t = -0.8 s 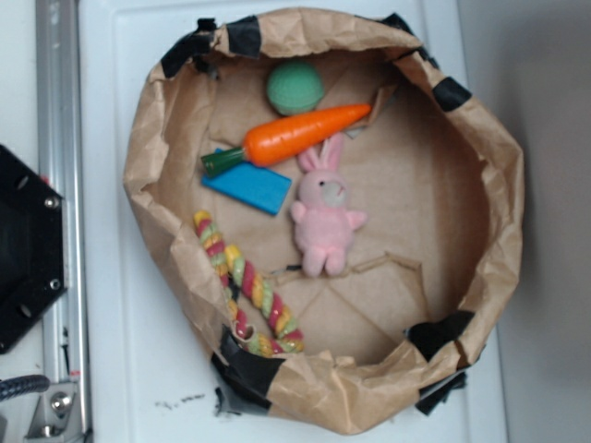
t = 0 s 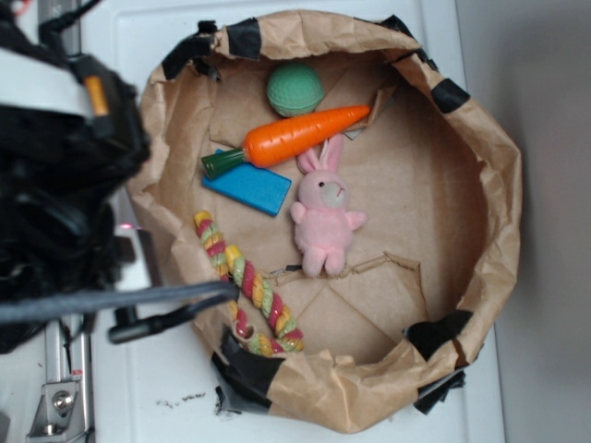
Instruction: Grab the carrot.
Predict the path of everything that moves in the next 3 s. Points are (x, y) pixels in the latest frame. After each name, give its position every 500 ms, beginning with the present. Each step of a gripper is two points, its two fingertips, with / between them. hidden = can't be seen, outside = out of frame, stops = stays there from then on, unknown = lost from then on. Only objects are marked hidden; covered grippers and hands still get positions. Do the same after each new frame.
orange toy carrot: (287, 138) (287, 138) (288, 137) (306, 126) (306, 117) (302, 124) (297, 146)
pink plush bunny: (325, 213) (325, 213) (329, 211) (347, 205) (355, 194) (360, 193) (357, 212)
multicolored twisted rope: (249, 293) (249, 293) (251, 298) (250, 305) (248, 306) (248, 305) (244, 297)
black robot gripper: (129, 129)/(143, 263) (262, 101)/(267, 248) (285, 86)/(297, 206) (299, 87)/(314, 177) (309, 94)/(322, 159) (313, 102)/(326, 153) (321, 120)/(330, 170)

